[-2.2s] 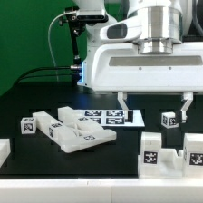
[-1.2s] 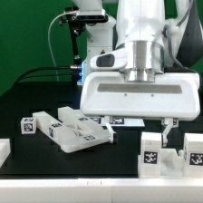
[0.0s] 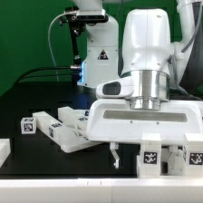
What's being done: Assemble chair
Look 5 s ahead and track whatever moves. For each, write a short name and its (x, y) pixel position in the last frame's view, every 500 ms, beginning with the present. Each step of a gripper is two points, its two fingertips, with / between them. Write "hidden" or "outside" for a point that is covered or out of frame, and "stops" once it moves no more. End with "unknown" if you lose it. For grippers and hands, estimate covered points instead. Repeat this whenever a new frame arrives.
white chair seat with legs: (171, 162) (171, 161) (169, 158) (168, 149) (168, 137) (160, 130) (157, 130) (155, 131) (158, 138) (159, 141) (155, 142)
gripper: (123, 170)/(162, 172) (136, 171)/(148, 172) (138, 171)/(140, 171) (132, 157)/(134, 157) (137, 142)/(139, 142) (136, 128)/(138, 128) (128, 128)/(130, 128) (123, 132)/(125, 132) (127, 134)/(129, 134) (127, 137)/(129, 137) (123, 140)/(125, 140)

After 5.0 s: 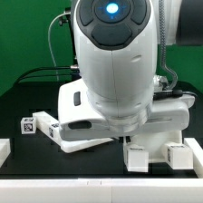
white chair seat with legs: (155, 142) (157, 144) (158, 146) (161, 147) (165, 147) stops
gripper: (123, 140)/(125, 140) (130, 143)/(131, 143) (128, 143)/(130, 143) (130, 144)/(132, 144) (133, 147)/(135, 147) (121, 147)/(147, 147) (102, 153)/(143, 152) (94, 152)/(137, 150) (65, 141)/(108, 141) (64, 129)/(102, 134) (57, 125)/(89, 130)

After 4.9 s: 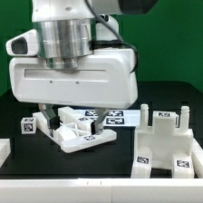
gripper: (57, 128)/(91, 132) (63, 125)/(88, 133) (71, 123)/(75, 134) (74, 121)/(66, 134) (73, 117)/(57, 130) (69, 117)/(53, 129) (66, 115)/(49, 126) (64, 114)/(42, 125) (61, 116)/(39, 126) (58, 117)/(37, 128) (65, 119)/(44, 131)

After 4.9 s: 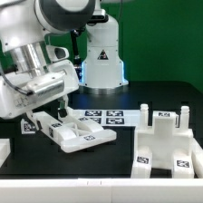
white chair backrest: (73, 130) (73, 130) (76, 128) (79, 124) (82, 119) (84, 117) (77, 118) (70, 122) (63, 128) (63, 131) (63, 133)
white cube nut with tags: (29, 126) (29, 126) (19, 128) (15, 129) stops
gripper: (62, 118)/(40, 129) (66, 123)/(46, 135) (60, 125)/(51, 131) (64, 121)/(55, 127) (71, 117)/(62, 124) (77, 113)/(73, 120) (76, 114)/(77, 120) (72, 117)/(79, 120) (72, 123)/(84, 123) (72, 124)/(84, 123) (74, 130)/(87, 129)

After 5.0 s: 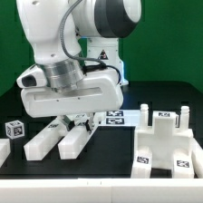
white chair backrest: (63, 133) (64, 136) (64, 136) (64, 136) (64, 136) (65, 136) (68, 137) (72, 139) (75, 140) (75, 140) (69, 141)
gripper: (74, 130)/(87, 129) (69, 130)/(91, 129) (66, 129)/(94, 129) (60, 132)/(88, 134) (67, 132)/(97, 135) (61, 131)/(91, 135) (55, 129)/(85, 136) (62, 130)/(93, 136) (69, 128)/(101, 134) (67, 131)/(98, 135) (67, 131)/(98, 135)

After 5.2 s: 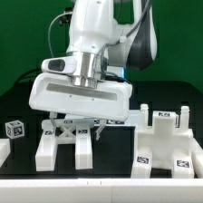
white chair backrest: (66, 141) (56, 142) (54, 143) (56, 143) (57, 143) (60, 140) (68, 135) (74, 130) (67, 130) (57, 140) (55, 142)
gripper: (59, 135)/(90, 139) (49, 138)/(81, 143) (55, 138)/(87, 143) (58, 141)/(89, 145) (64, 142)/(82, 144) (66, 141)/(80, 143) (83, 131)/(97, 133) (91, 130)/(105, 131) (78, 128)/(92, 129) (67, 141)/(81, 142) (59, 140)/(85, 141)

